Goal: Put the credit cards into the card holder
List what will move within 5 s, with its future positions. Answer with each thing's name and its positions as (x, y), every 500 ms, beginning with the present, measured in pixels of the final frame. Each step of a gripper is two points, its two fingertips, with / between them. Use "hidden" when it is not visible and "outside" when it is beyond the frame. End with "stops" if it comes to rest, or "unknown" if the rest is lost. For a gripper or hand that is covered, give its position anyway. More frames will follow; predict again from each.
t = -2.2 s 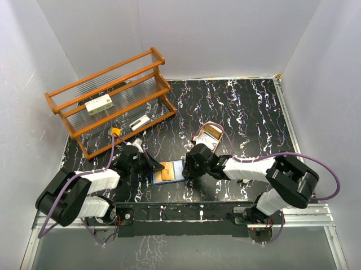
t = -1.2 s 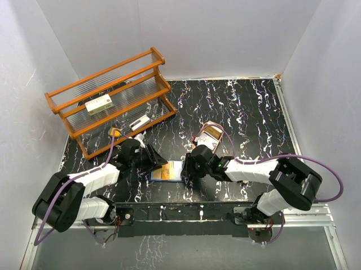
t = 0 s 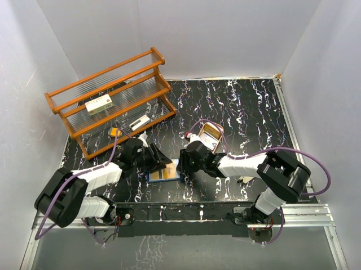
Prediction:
robot's left gripper: (166, 166)/(171, 161) (161, 167)/(169, 162) (167, 166)/(172, 161) (168, 169)/(174, 163) (159, 166)/(167, 159) (152, 169)/(161, 162) (149, 171)/(157, 164) (150, 170)/(158, 163) (150, 170)/(157, 162) (149, 170)/(158, 163) (152, 168)/(160, 160)
robot's right gripper: (177, 168)/(183, 167) (179, 169)/(184, 168) (178, 168)/(183, 168) (181, 170)/(185, 170) (182, 170)/(188, 169) (170, 168)/(175, 168) (163, 170)/(168, 170) stops

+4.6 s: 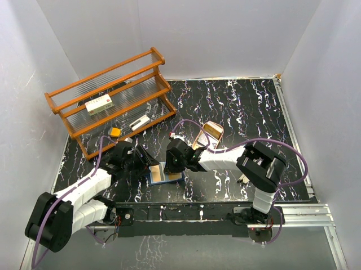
robot's left gripper: (150, 170)/(158, 162) (153, 167)/(160, 160) (150, 170)/(158, 163) (151, 169)/(158, 162) (155, 166)/(162, 159) (159, 163)/(165, 156) (161, 163)/(167, 155) (165, 164)/(169, 156) (168, 166)/(173, 159) (171, 170)/(177, 162) (165, 164)/(178, 156)
robot's right gripper: (165, 171)/(167, 171) (164, 171)/(166, 171) (164, 171)/(167, 171) (164, 171)/(166, 171) (164, 171)/(166, 171) (164, 171)/(168, 171) (168, 171)/(172, 170) (168, 170)/(173, 169) (173, 167)/(179, 166) (191, 155)/(198, 154) (206, 130)/(216, 129)

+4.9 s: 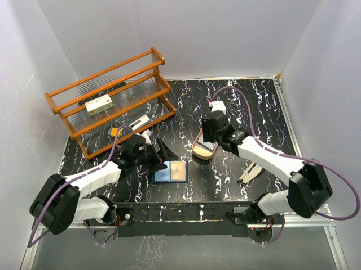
orange credit card: hidden hidden hidden hidden hidden hidden hidden (199, 136) (185, 151) (182, 158) (179, 166)
robot's left gripper: (167, 166)/(178, 157) (152, 158)/(169, 154) (145, 158)/(163, 156) (144, 160)/(162, 158) (144, 166)/(160, 162) (147, 176)/(158, 172) (153, 175)/(162, 172) (156, 177)/(161, 175) (156, 179)/(158, 178) stops
robot's right gripper: (205, 134)/(215, 133) (213, 127)/(223, 124) (212, 130)/(222, 125) (215, 129)/(222, 125) (217, 128)/(221, 126) (215, 129)/(216, 128) (214, 129)/(216, 128) (200, 135)/(201, 135) (182, 155)/(183, 155) (180, 165)/(181, 165) (180, 169)/(182, 169)

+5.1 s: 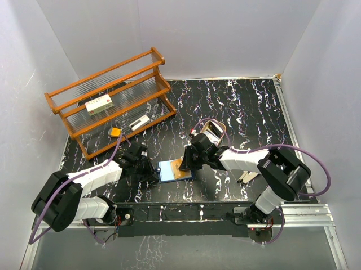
blue card holder: (175, 170) (176, 170) (178, 170) (182, 169) (184, 169) (184, 169) (184, 169) (183, 170) stops
orange credit card: (183, 169) (183, 168) (186, 168) (190, 167) (192, 167) (192, 167) (192, 167) (191, 168) stops
orange credit card: (178, 168) (178, 167) (179, 167) (183, 168) (186, 168) (185, 168) (180, 169) (175, 170) stops
robot's left gripper: (158, 178)/(159, 178) (159, 179)/(159, 178) (160, 179)/(161, 179) (160, 179)/(161, 179) (160, 179)/(162, 177) (164, 176)/(169, 173) (164, 175)/(167, 173) (163, 174)/(166, 173) (157, 174)/(163, 172) (154, 163)/(164, 159) (147, 164)/(164, 159)
robot's right gripper: (180, 169)/(182, 169) (179, 168)/(181, 168) (177, 167)/(183, 167) (180, 167)/(189, 166) (181, 165)/(192, 165) (181, 165)/(192, 164) (175, 167)/(185, 166) (171, 168)/(180, 168) (172, 168)/(181, 167) (191, 138)/(203, 135) (216, 129)/(227, 126)

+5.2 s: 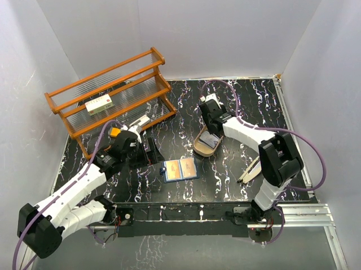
black credit card: hidden hidden hidden hidden hidden hidden hidden hidden (183, 144) (182, 145) (179, 155)
robot's left gripper: (146, 163)/(164, 159) (147, 164)/(164, 160) (148, 165)/(165, 162) (147, 167)/(164, 163) (148, 167)/(164, 164) (152, 165)/(165, 162) (159, 158)/(169, 153) (168, 144)/(173, 138) (175, 142)/(178, 138) (176, 140)/(176, 140) (173, 148)/(174, 148)
robot's right gripper: (216, 128)/(226, 124) (215, 129)/(224, 125) (217, 126)/(224, 123) (219, 126)/(222, 124) (219, 125)/(222, 124) (218, 126)/(219, 126) (202, 130)/(204, 130) (189, 137)/(190, 137) (186, 144)/(187, 144) (186, 144)/(186, 144) (189, 146)/(193, 148)

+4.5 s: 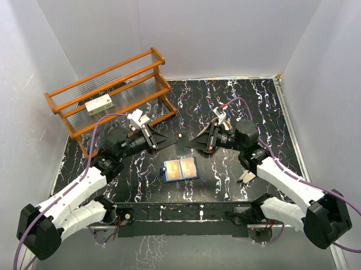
black credit card: (183, 145) (179, 154) (176, 164) (175, 168) stops
robot's left gripper: (176, 140)/(176, 140) (174, 147)/(174, 147) (171, 160)/(172, 160) (170, 166)/(171, 166) (170, 166)/(171, 166) (172, 166)/(172, 166) (171, 167)/(171, 167) (170, 167)/(171, 167) (172, 163)/(172, 163) (171, 165)/(171, 164) (170, 167)/(170, 166)
robot's right gripper: (186, 144)/(186, 144) (188, 145)/(192, 148) (196, 153)/(203, 155) (194, 164)/(201, 165) (193, 166)/(199, 166) (195, 167)/(198, 166) (195, 167)/(198, 167) (196, 168)/(199, 167) (193, 165)/(198, 165) (192, 166)/(196, 166) (192, 166)/(195, 166)

